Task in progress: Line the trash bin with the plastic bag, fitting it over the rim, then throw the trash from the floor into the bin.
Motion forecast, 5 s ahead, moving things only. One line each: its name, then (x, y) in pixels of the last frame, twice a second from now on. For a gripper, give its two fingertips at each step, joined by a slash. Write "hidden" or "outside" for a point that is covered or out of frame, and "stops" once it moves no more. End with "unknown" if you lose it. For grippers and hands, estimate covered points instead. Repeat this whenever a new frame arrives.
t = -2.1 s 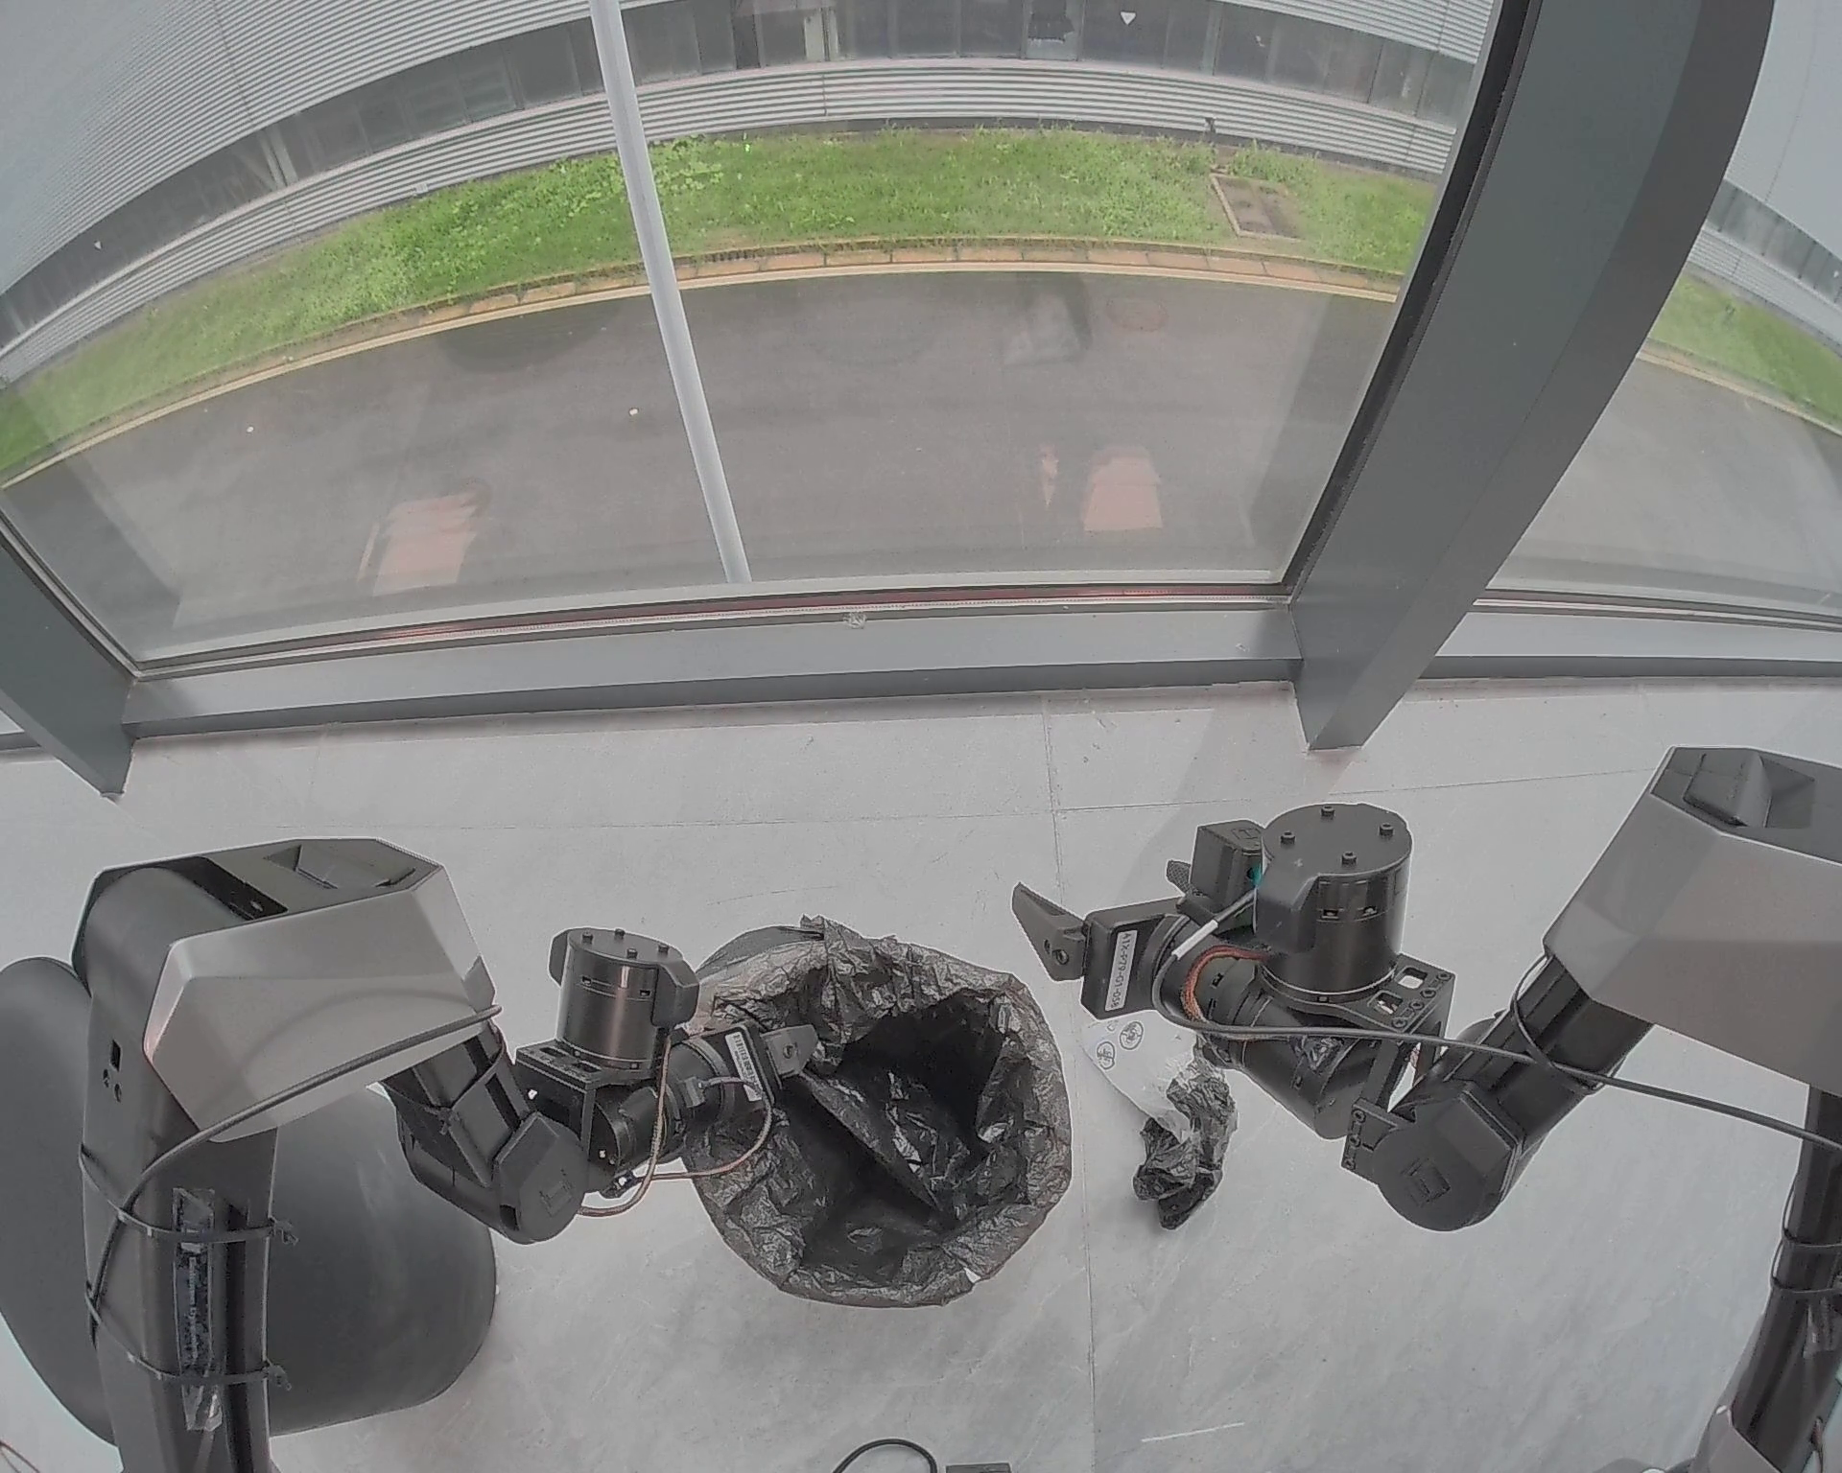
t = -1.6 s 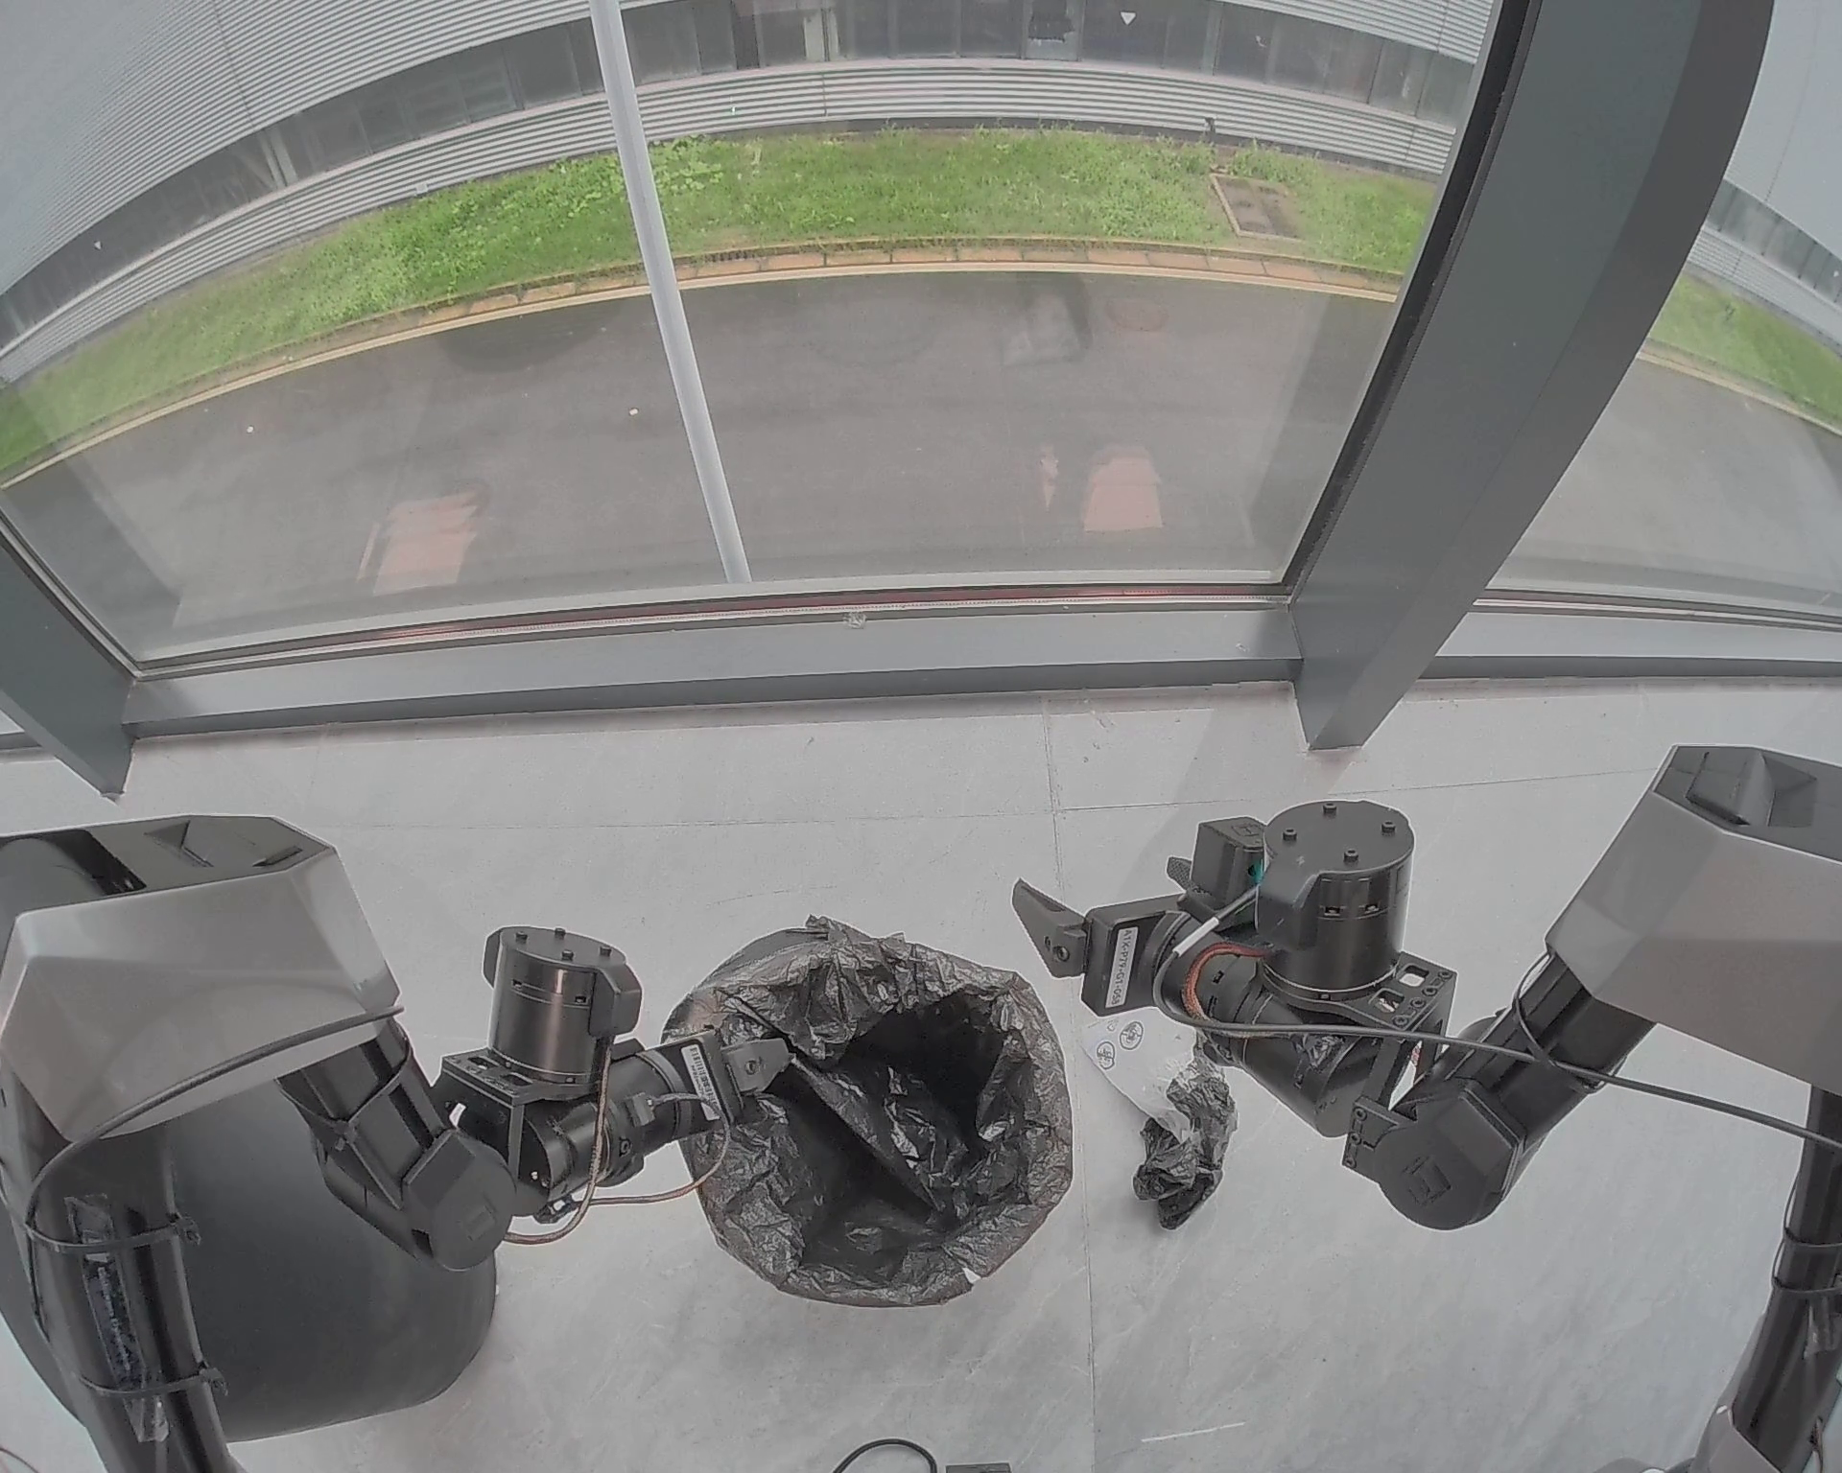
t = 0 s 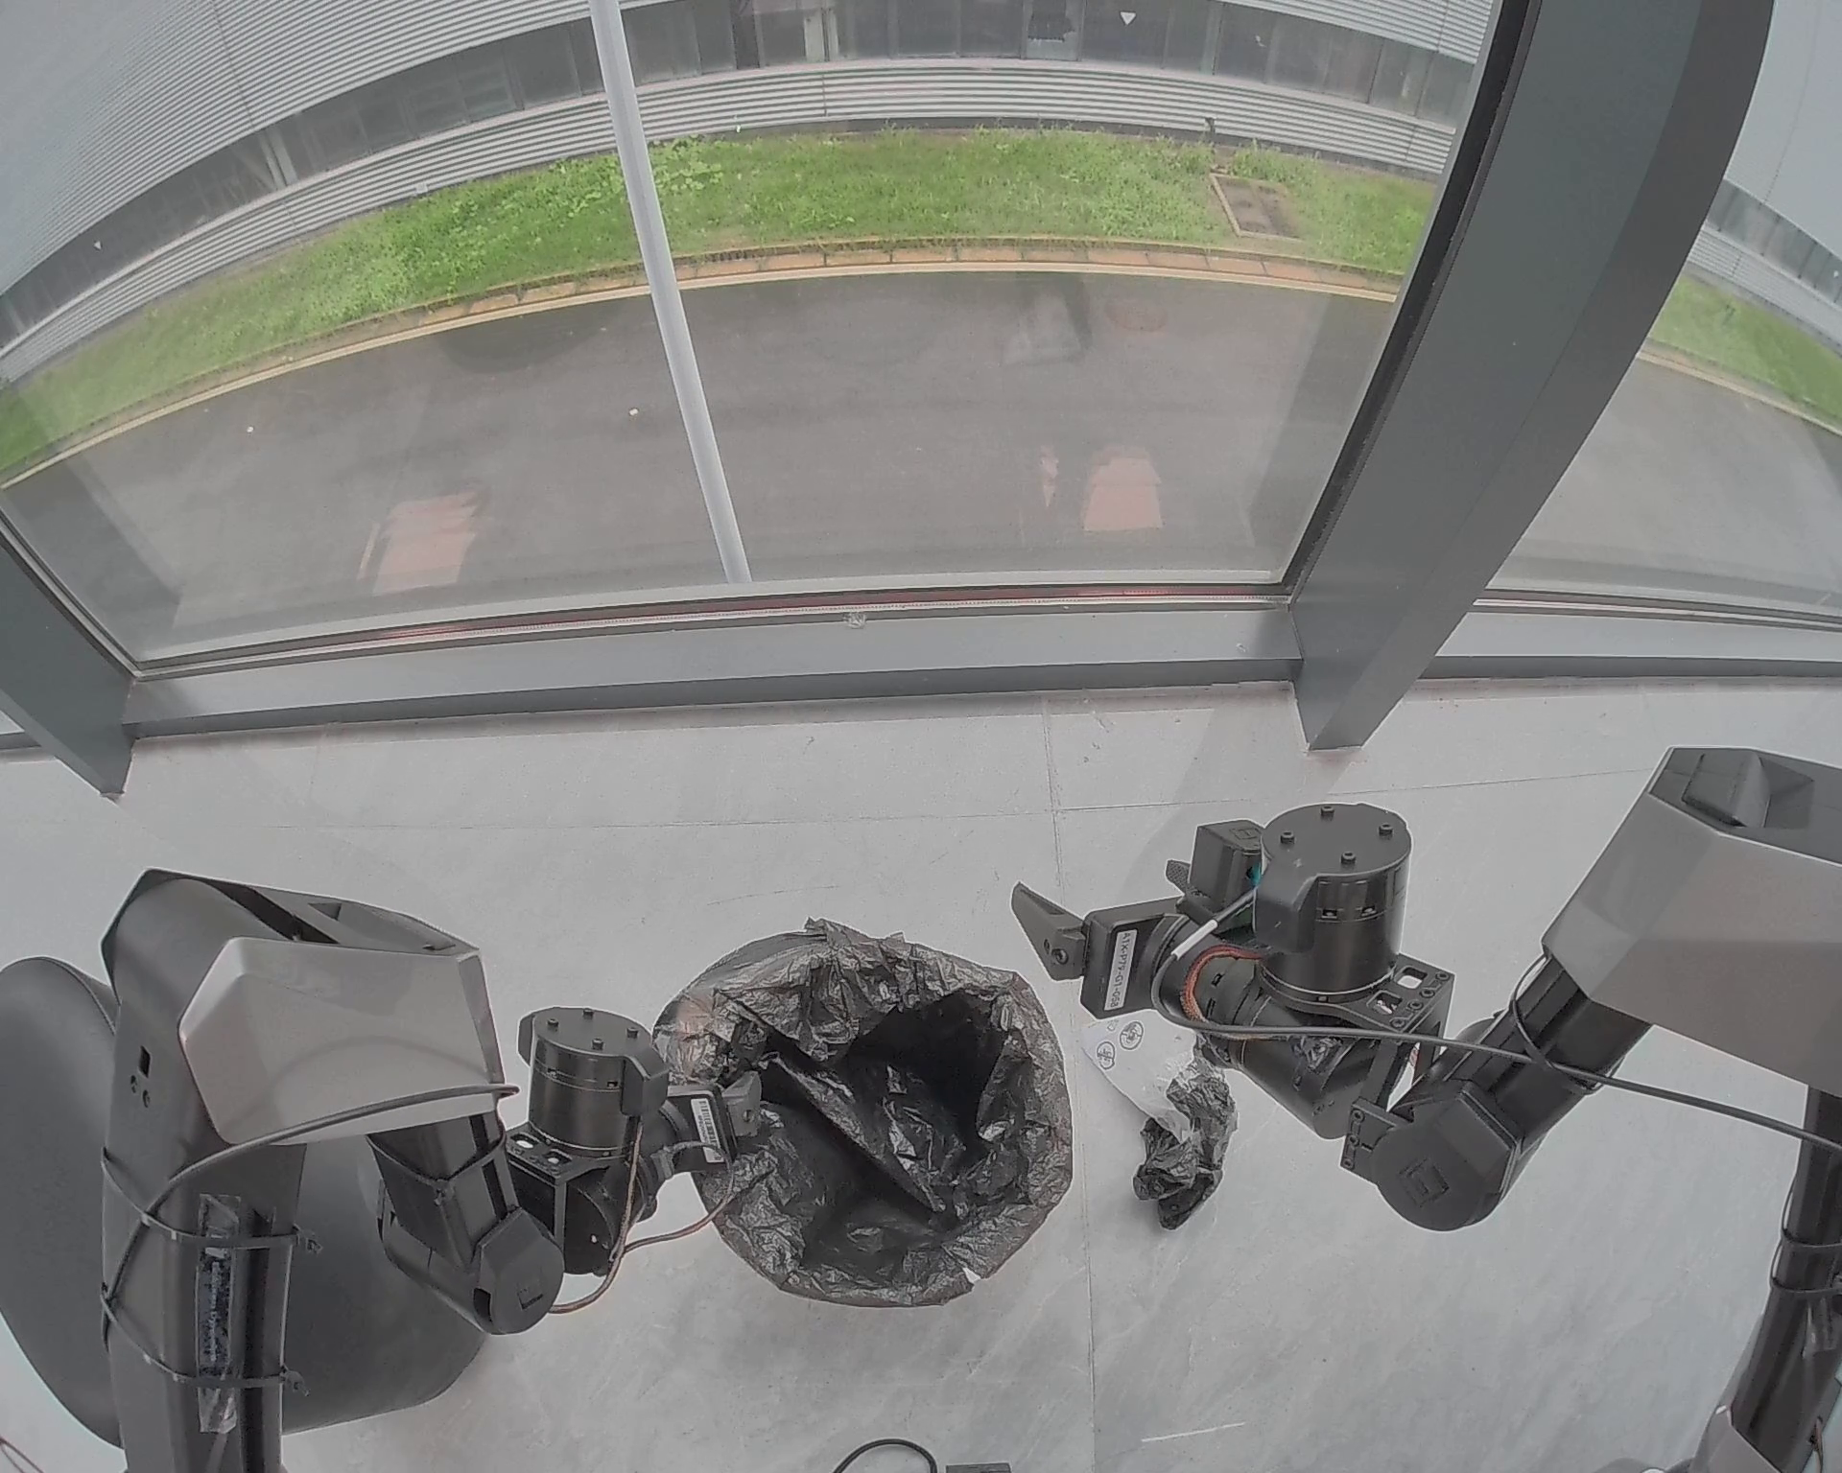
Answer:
robot's left gripper: (625, 1094)/(752, 1085) (621, 1119)/(748, 1116) (625, 1083)/(758, 1080) (636, 1066)/(769, 1058) (627, 1045)/(765, 1038) (604, 976)/(754, 972) (501, 867)/(666, 865) (291, 895)/(441, 902) (20, 1049)/(113, 1082) outside/(57, 1207) (2, 1222)/(111, 1244)
robot's right gripper: (1025, 891)/(1169, 871) (1024, 898)/(1167, 877) (1023, 901)/(1166, 879) (1021, 906)/(1165, 884) (1022, 896)/(1166, 875) (1085, 840)/(1225, 827) (1145, 777)/(1282, 775) (1144, 778)/(1281, 774) (1134, 775)/(1274, 770) stops

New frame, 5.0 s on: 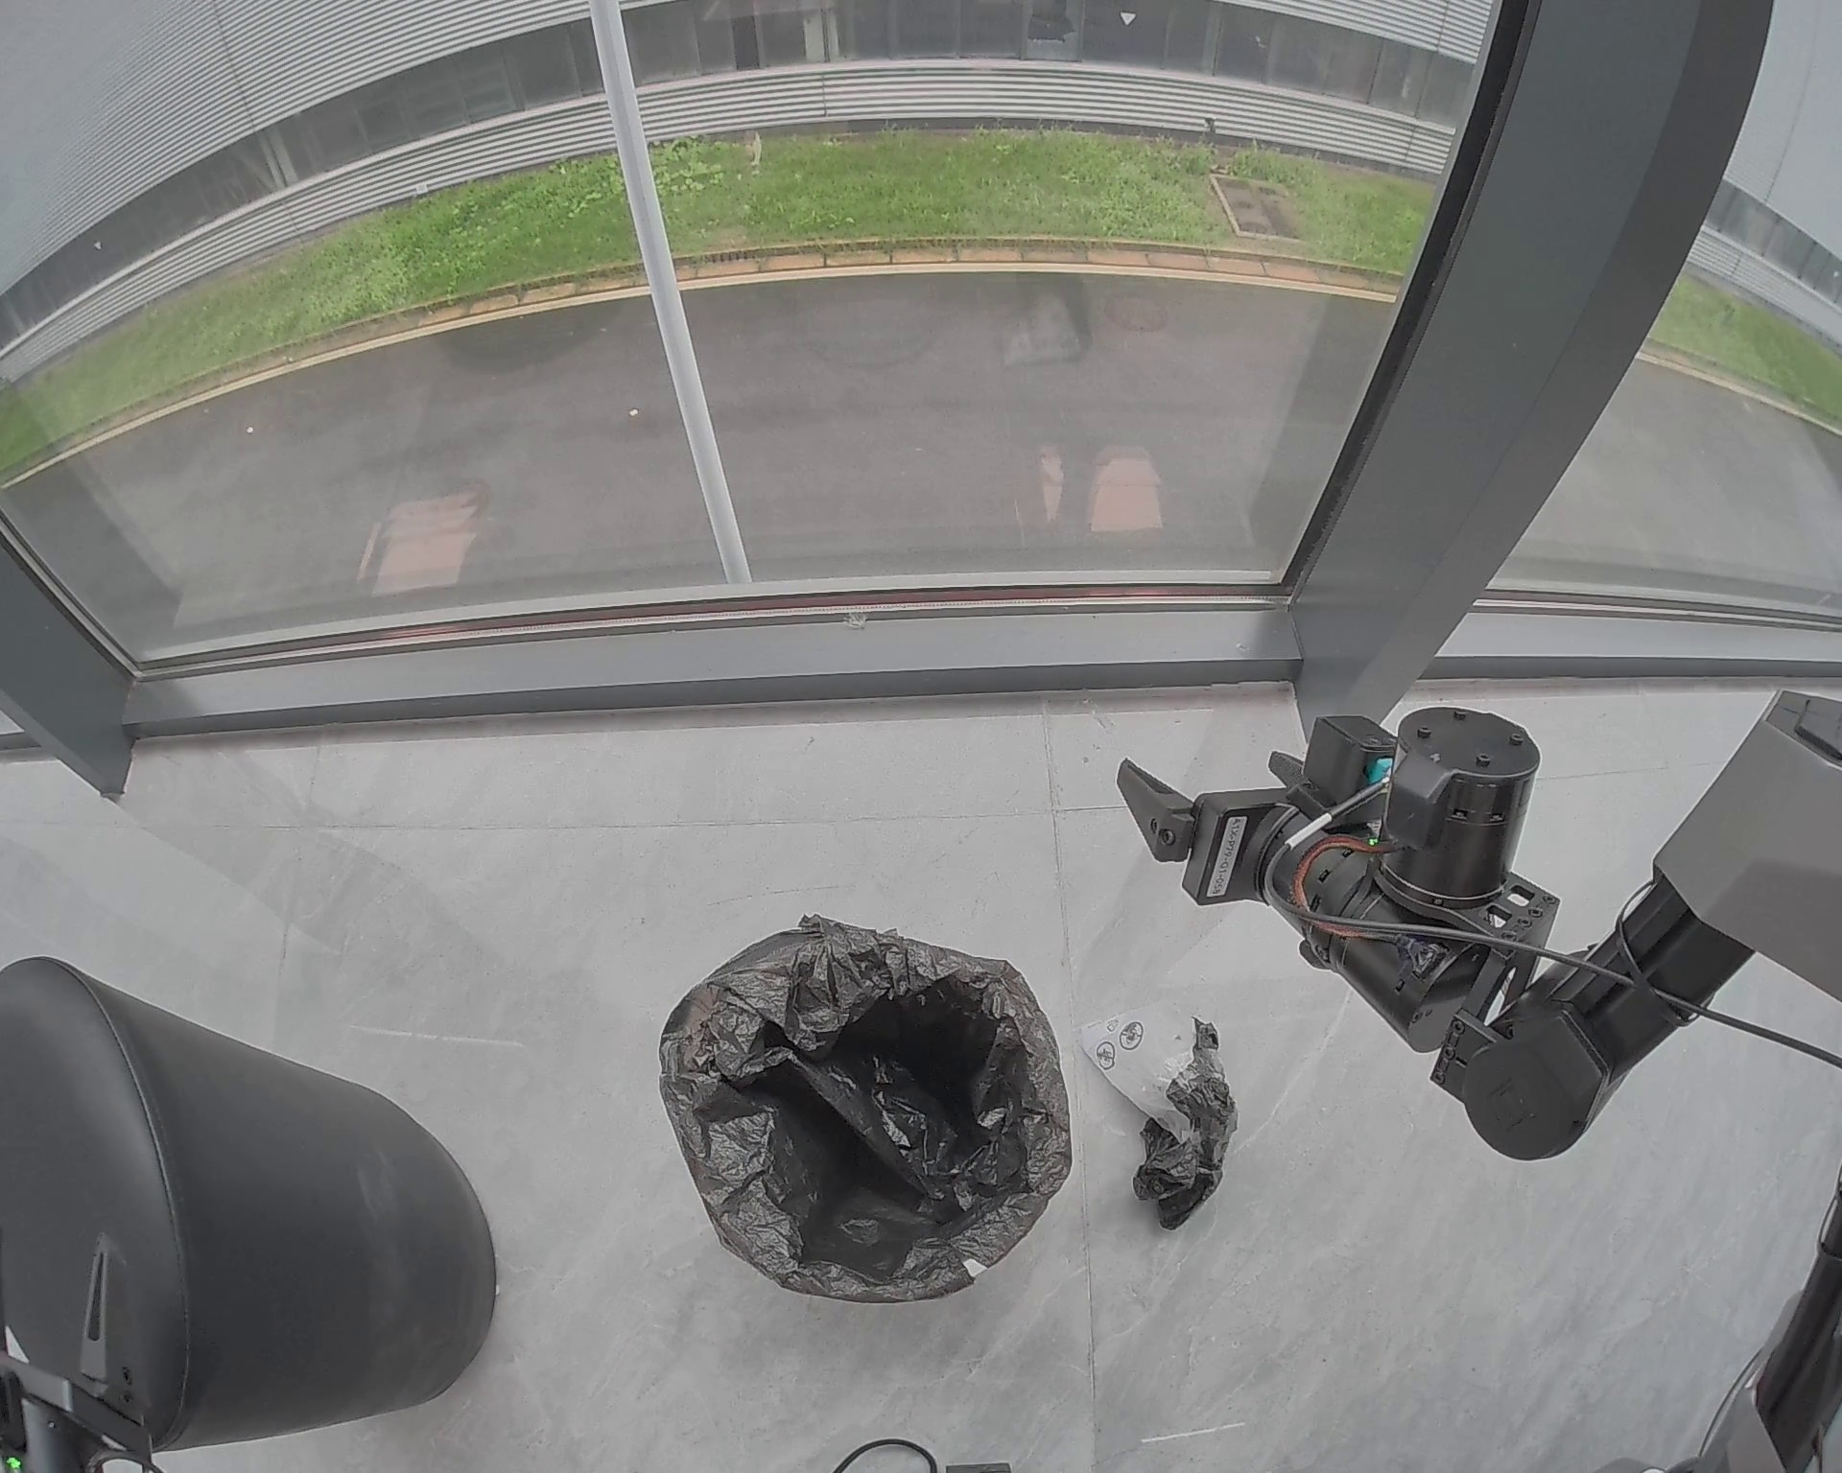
robot's left gripper: (2, 1222)/(111, 1244) (34, 1226)/(155, 1270) (97, 1258)/(228, 1329) stops
robot's right gripper: (1131, 769)/(1272, 764) (1102, 808)/(1246, 792) (1060, 876)/(1204, 843) (1028, 865)/(1163, 833) (1043, 796)/(1170, 773) (1032, 839)/(1150, 802) (1045, 952)/(1155, 911) (1066, 993)/(1173, 953) (1102, 1041)/(1207, 995) (1115, 1063)/(1218, 1017) (1117, 1103)/(1218, 1056)

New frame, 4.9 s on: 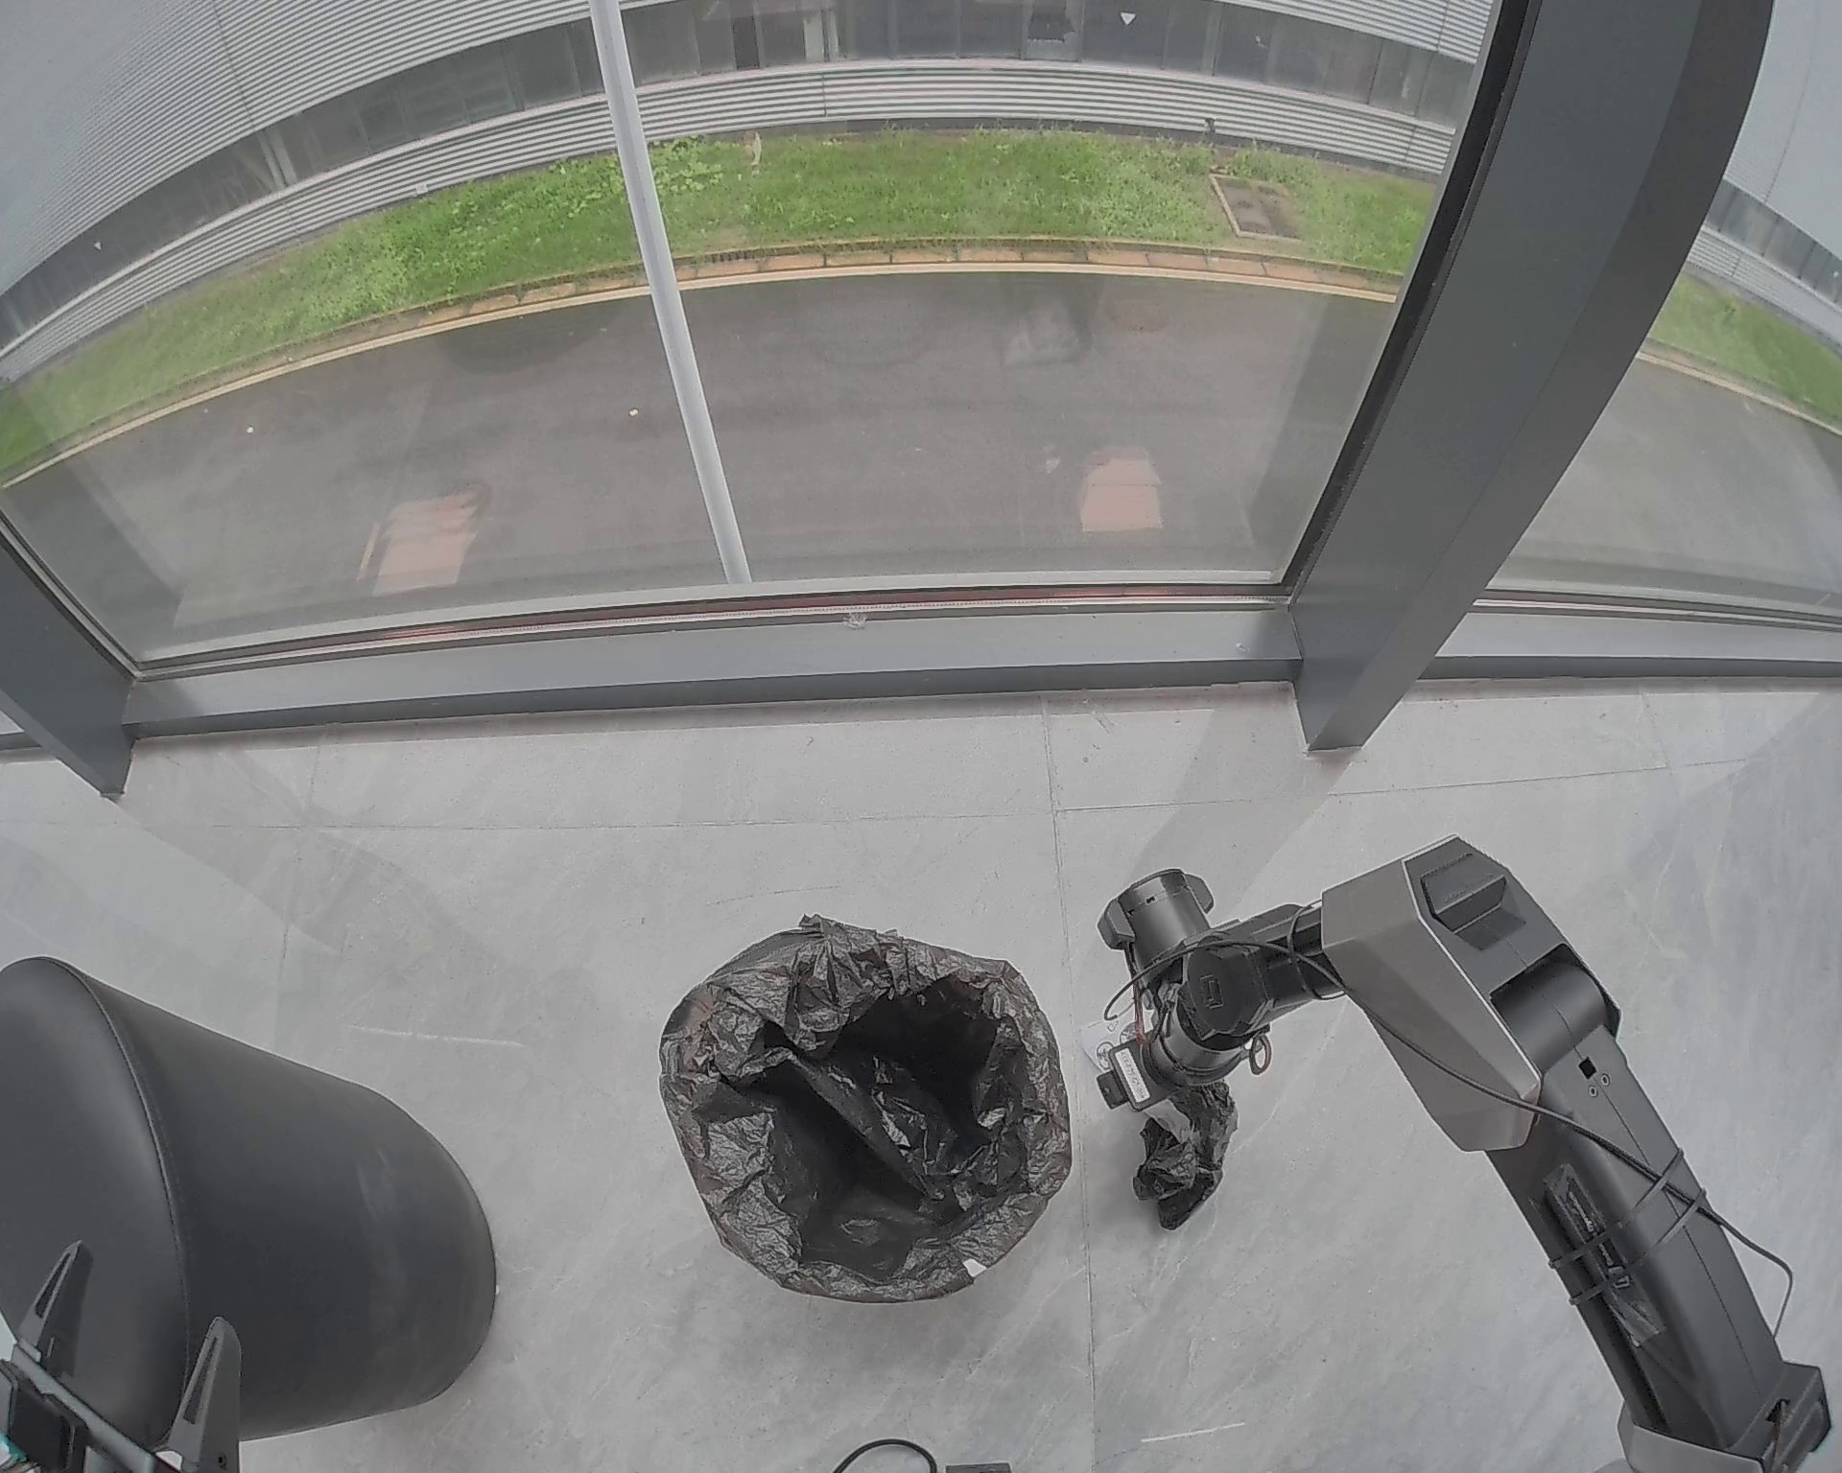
crumpled black and white plastic trash: (1166, 1113) (1163, 1116) (1155, 1118) (1149, 1103) (1158, 1002) (1109, 845) (1021, 716) (835, 720) (739, 863) (738, 1013) (766, 1079)
robot's right gripper: (1116, 1097)/(1218, 1050) (1119, 1115)/(1219, 1068) (1166, 1095)/(1173, 1091) (1170, 1087)/(1177, 1084) (1184, 978)/(1192, 976) (1176, 820)/(1185, 818) (1069, 685)/(1080, 683) (878, 697)/(892, 694) (789, 847)/(801, 842) (786, 984)/(797, 978) (806, 1054)/(815, 1049)

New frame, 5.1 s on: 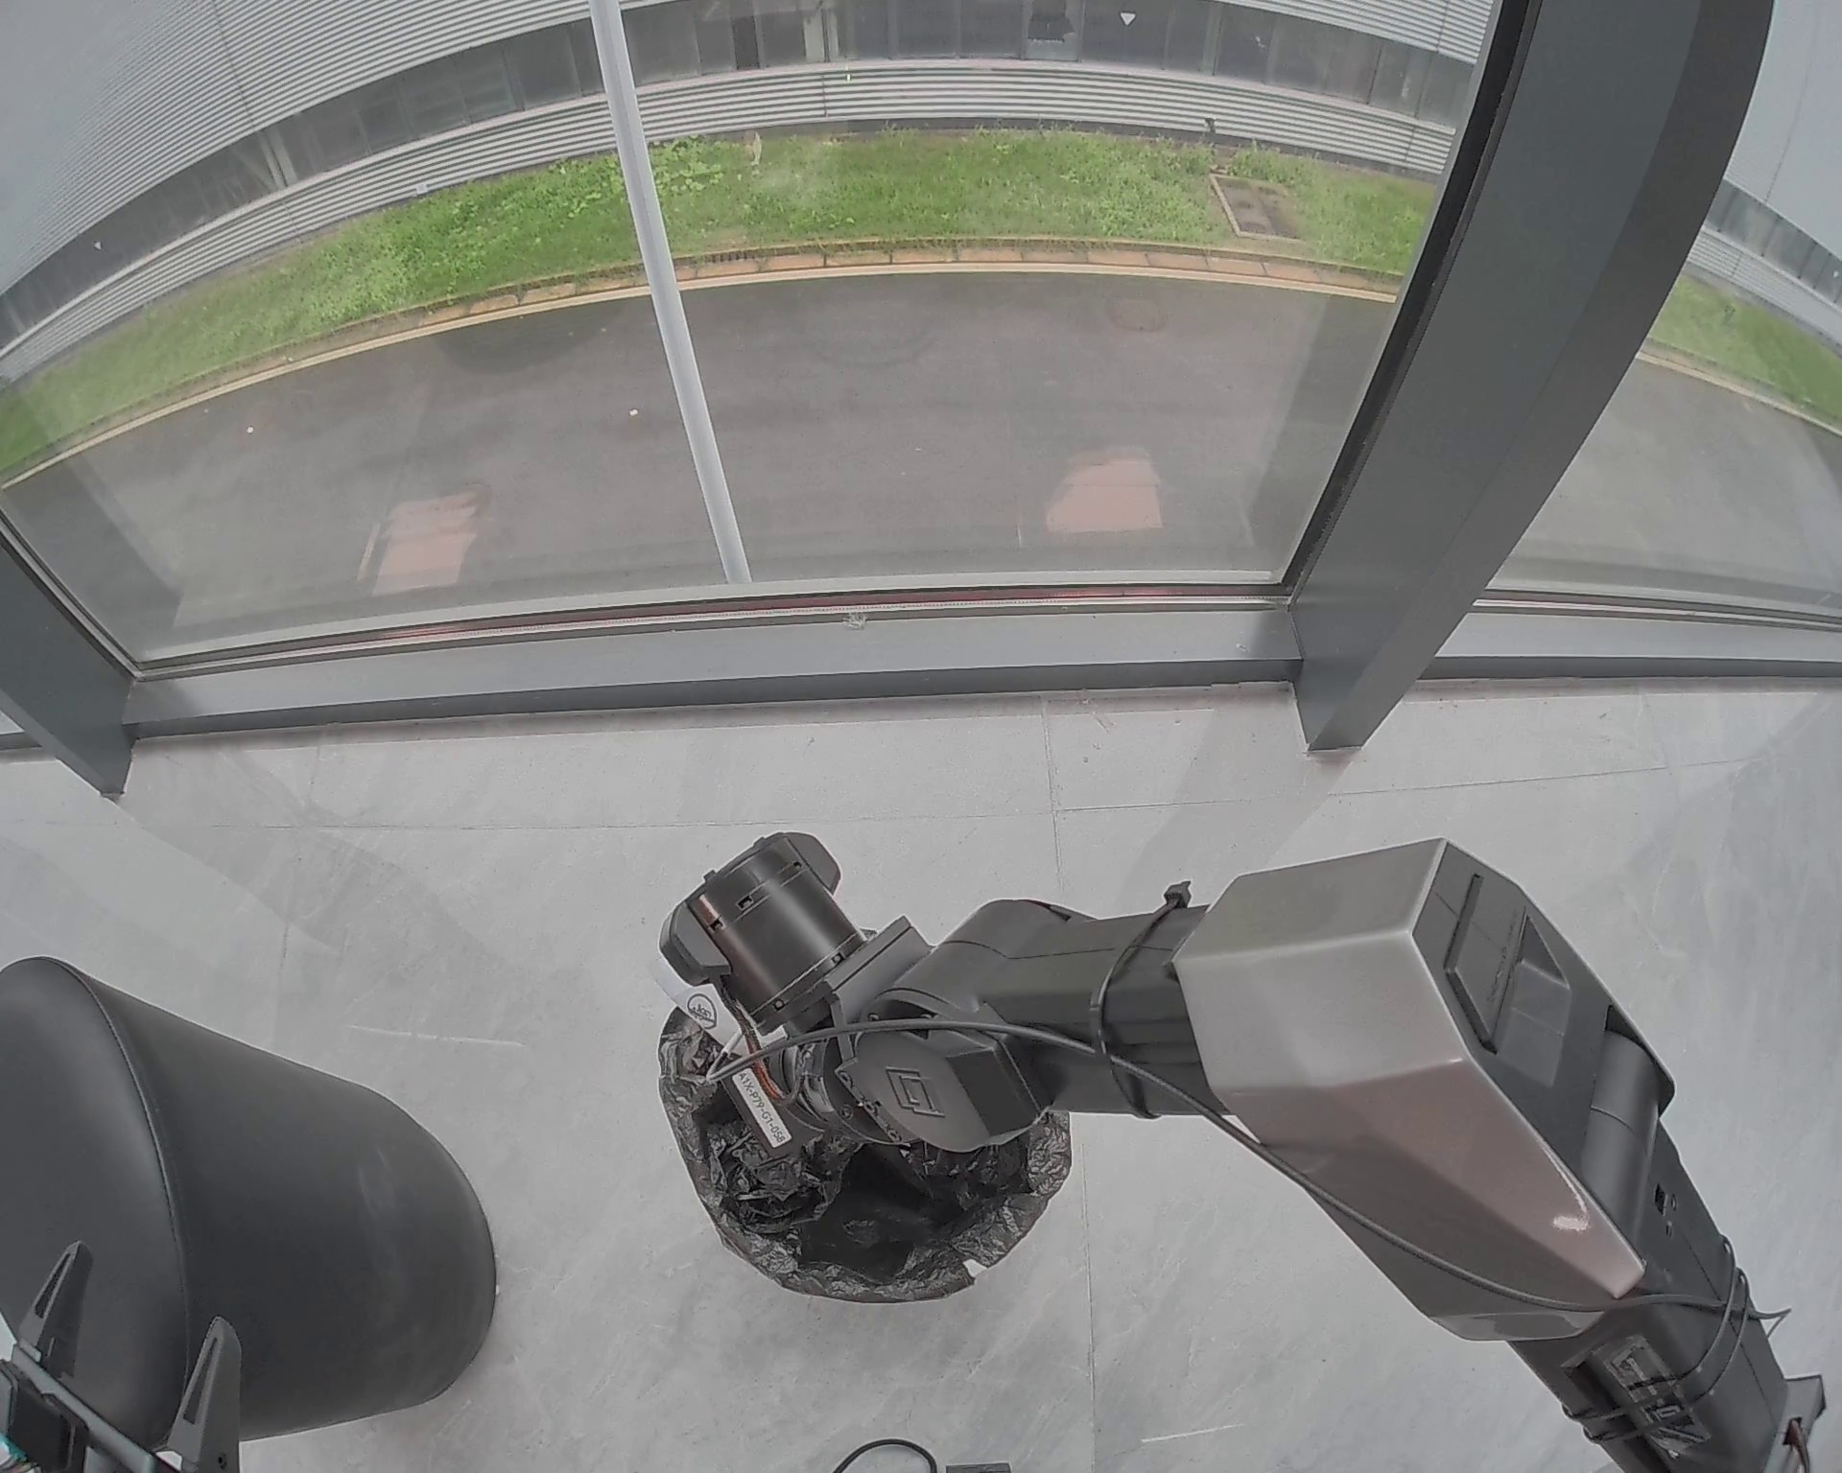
black plastic bin liner: (866, 1108) (866, 1108) (864, 1110) (861, 1113) (861, 1113) (861, 1113) (861, 1113) (895, 1151) (996, 1263) (993, 1260) (985, 1250)
round trash bin: (869, 1108) (869, 1108) (869, 1108) (869, 1108) (869, 1108) (869, 1108) (869, 1108) (898, 1151) (996, 1263) (993, 1260) (986, 1250)
crumpled black and white plastic trash: (771, 1090) (783, 1113) (797, 1121) (858, 1150) (874, 1159) (875, 1159) (875, 1159) (904, 1177) (1004, 1243) stops
robot's right gripper: (807, 1062)/(817, 1056) (820, 1091)/(829, 1085) (816, 1109)/(870, 1078) (767, 1115)/(902, 1040) (755, 1105)/(893, 1030) (814, 1064)/(822, 1060) (795, 1045)/(801, 1042) (985, 1263)/(989, 1259) (1076, 1337)/(1080, 1334) (1054, 1322)/(1058, 1318) (1030, 1286)/(1034, 1282)

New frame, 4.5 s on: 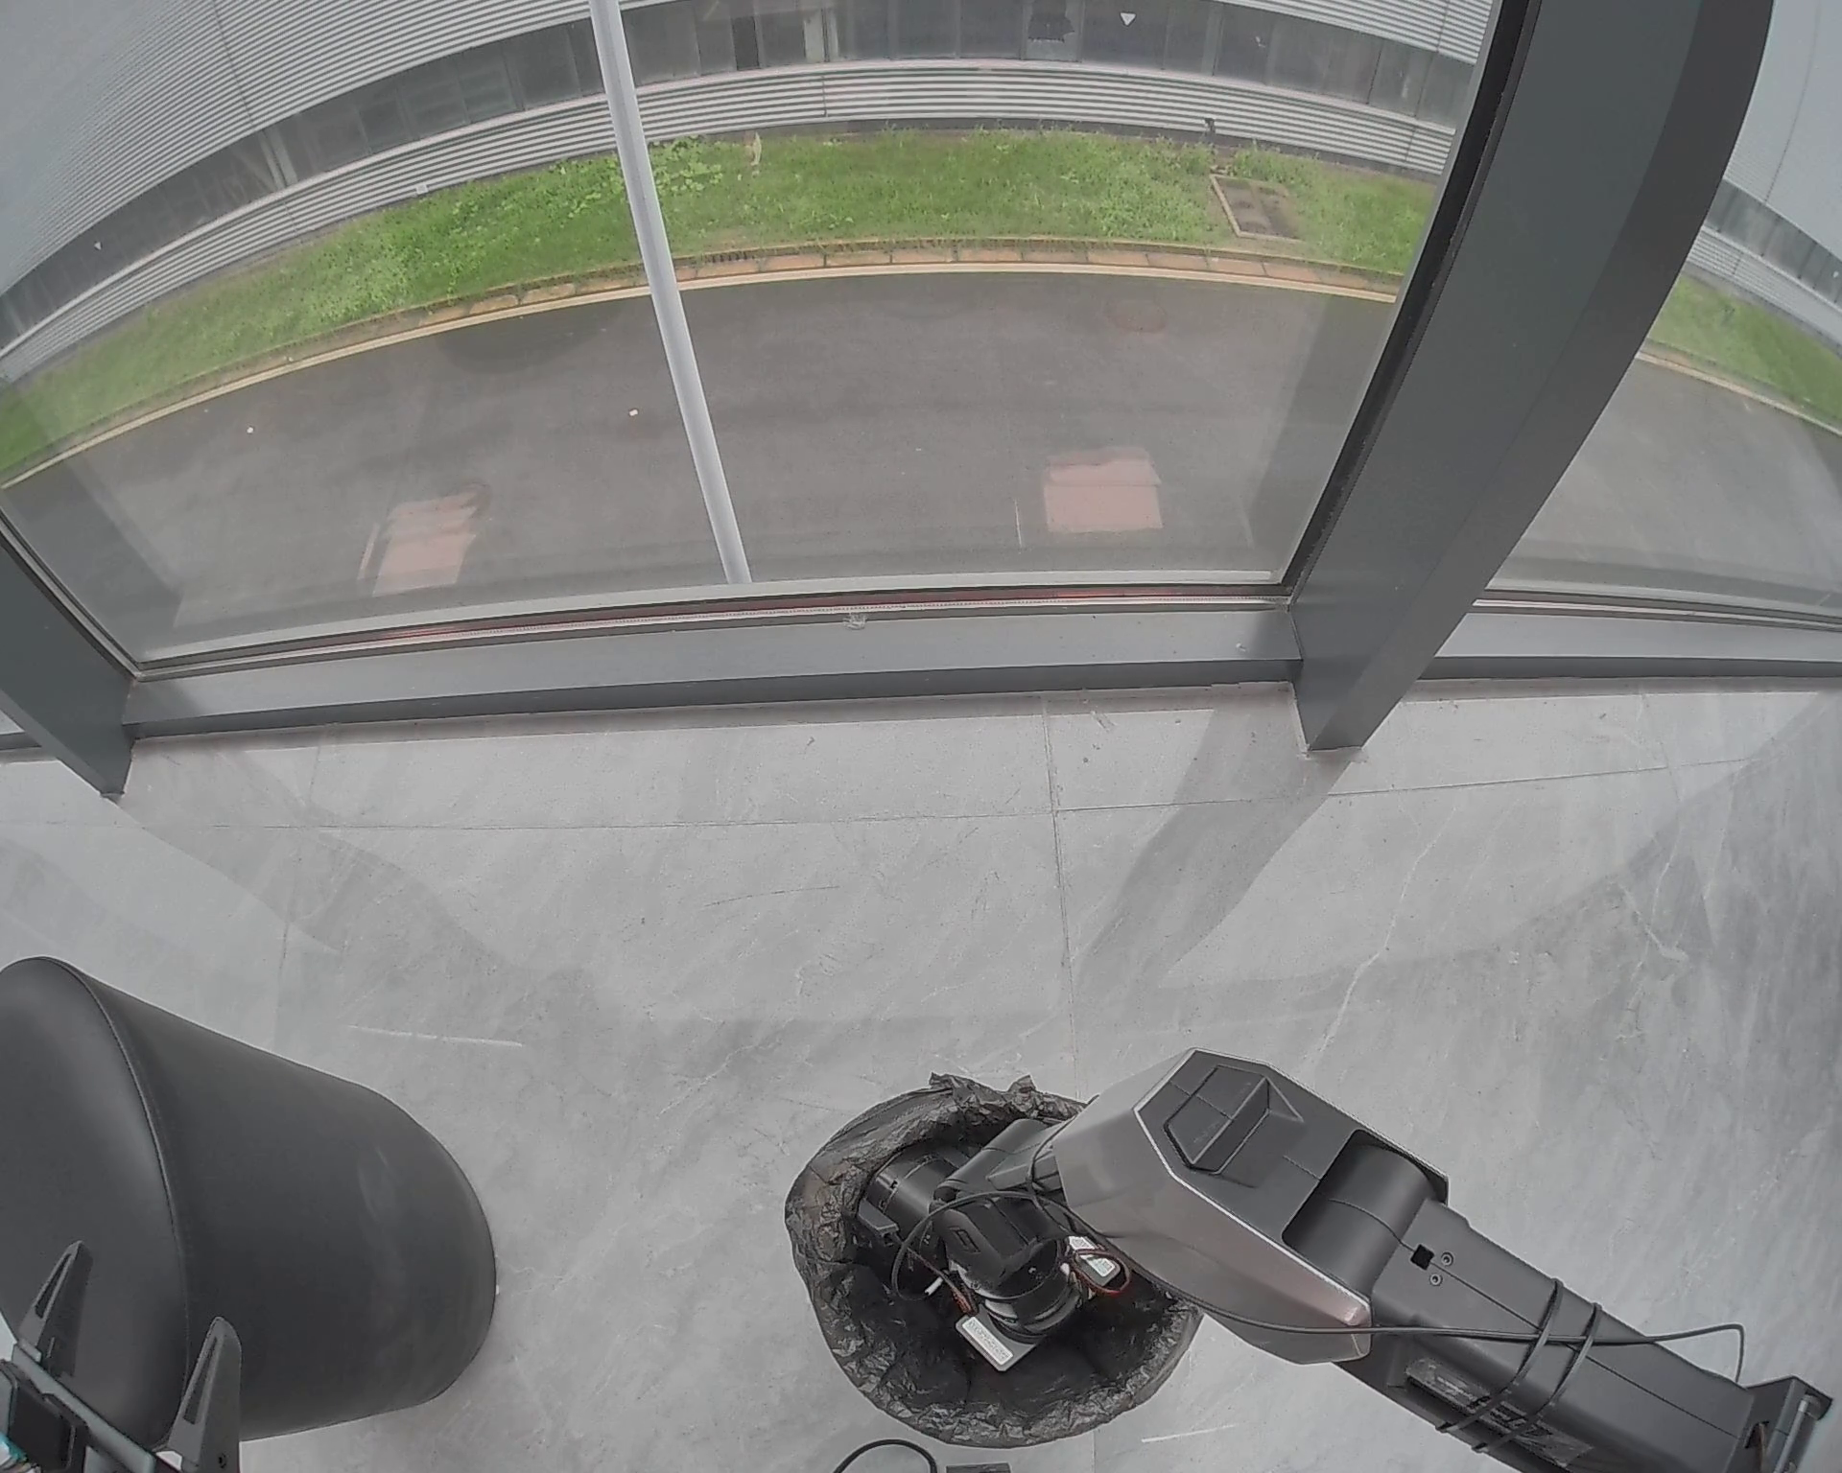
black plastic bin liner: (993, 1260) (985, 1250) (977, 1240) (970, 1231) stops
round trash bin: (993, 1260) (986, 1250) (979, 1240) (973, 1231) stops
crumpled black and white plastic trash: (1004, 1243) (1001, 1234) (998, 1224) (995, 1217) (994, 1215) stops
robot's right gripper: (1054, 1322)/(1058, 1318) (1030, 1286)/(1034, 1282) (973, 1218)/(977, 1214) (932, 1191)/(935, 1187) (953, 1213)/(956, 1209) (952, 1189)/(955, 1184) (943, 1144)/(946, 1139) (941, 1053)/(945, 1047) (1131, 842)/(1136, 834) (1658, 641)/(1662, 635) outside

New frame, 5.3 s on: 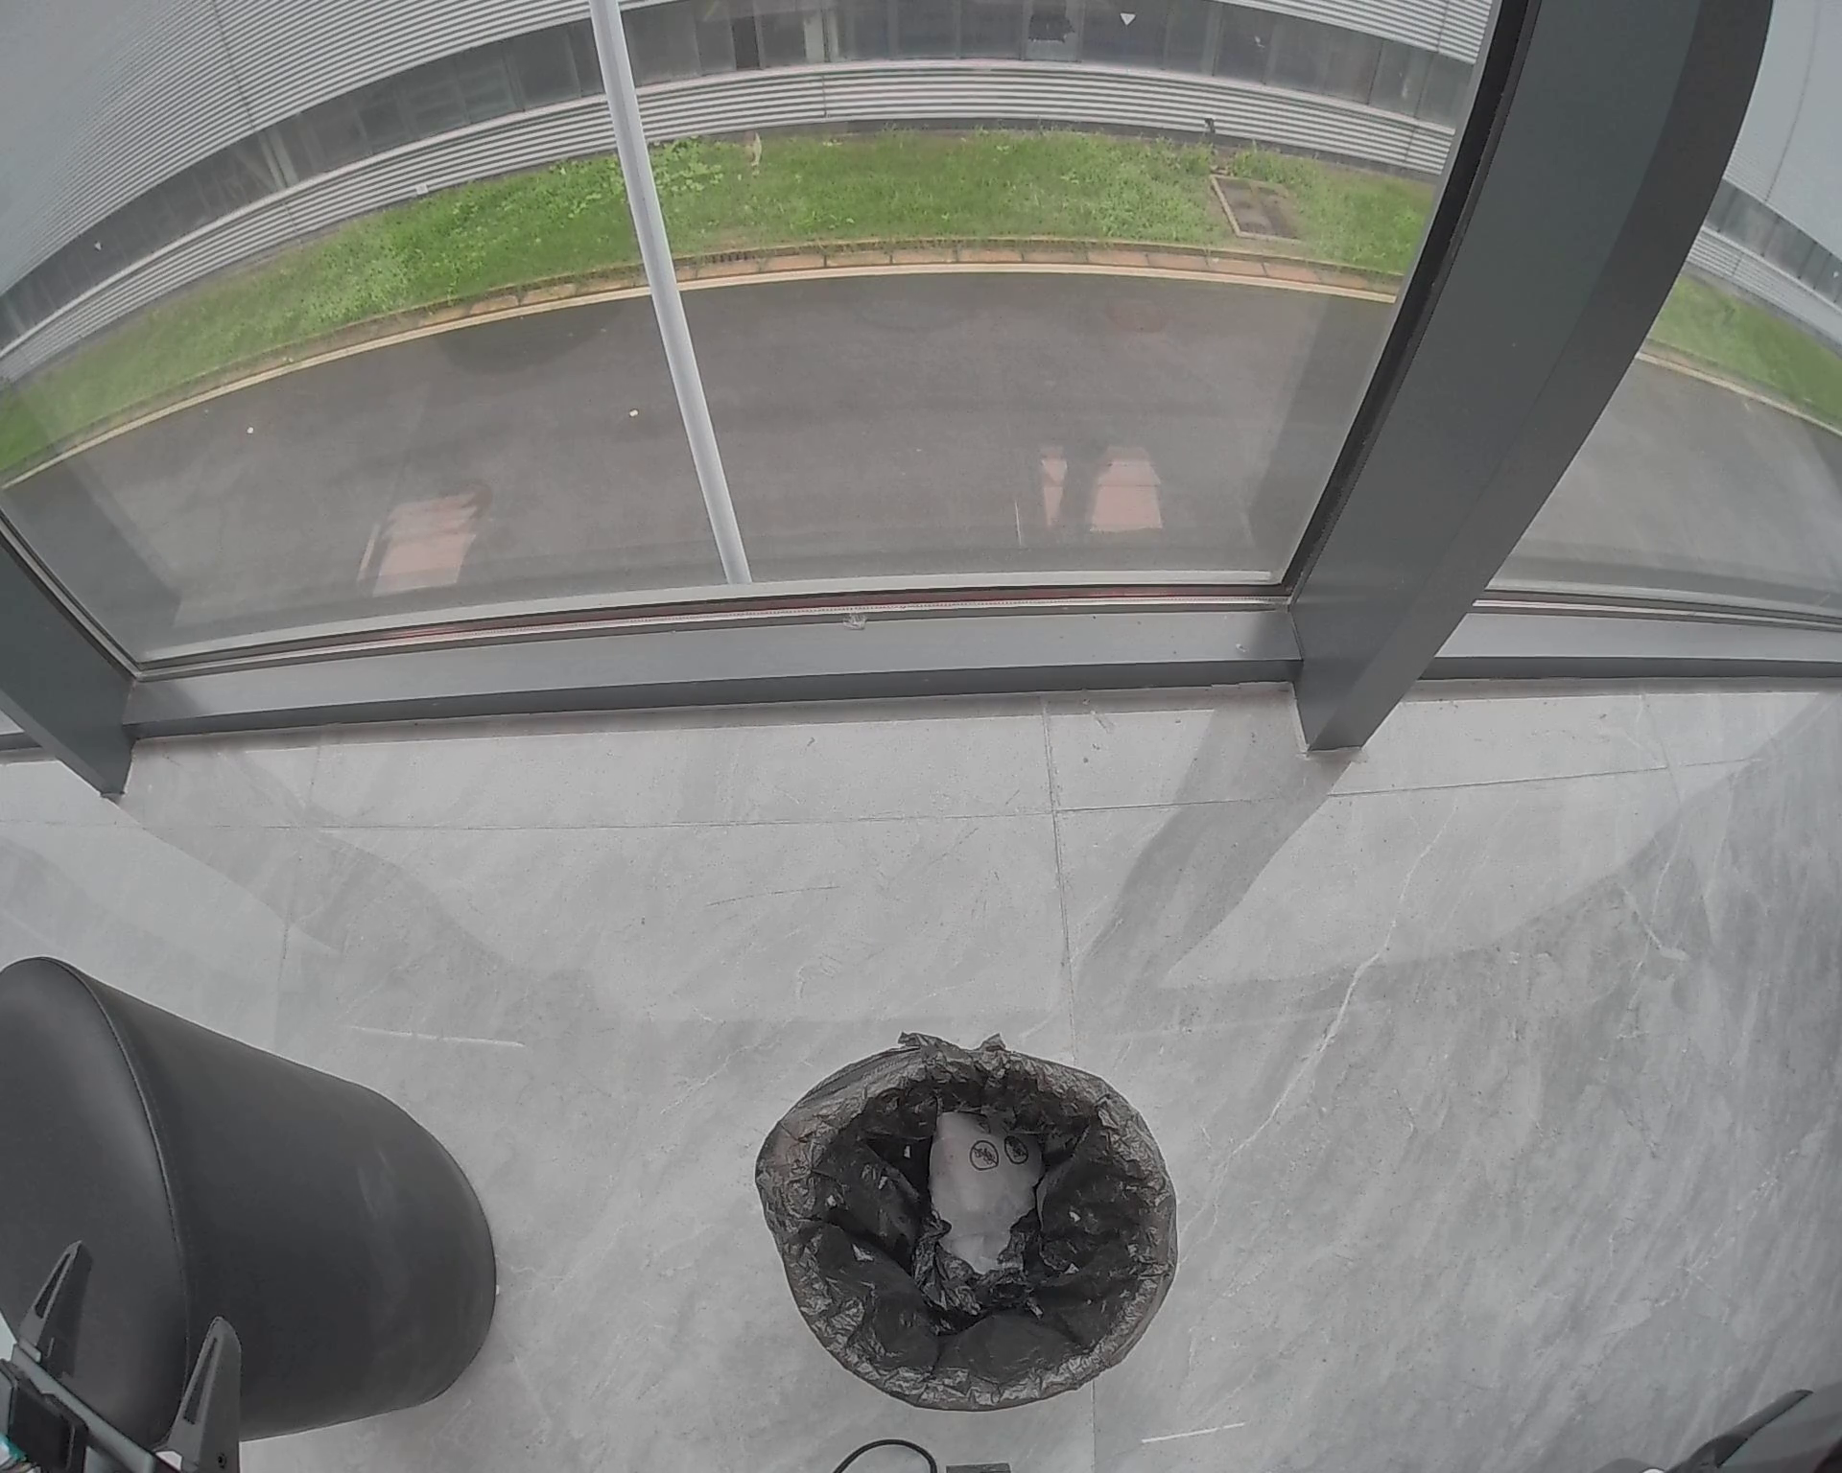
robot's right gripper: outside outside outside outside outside outside outside (1806, 1181)/(1811, 1177) (1815, 1175)/(1820, 1172) (1826, 1168)/(1831, 1166) (1812, 1178)/(1816, 1175)

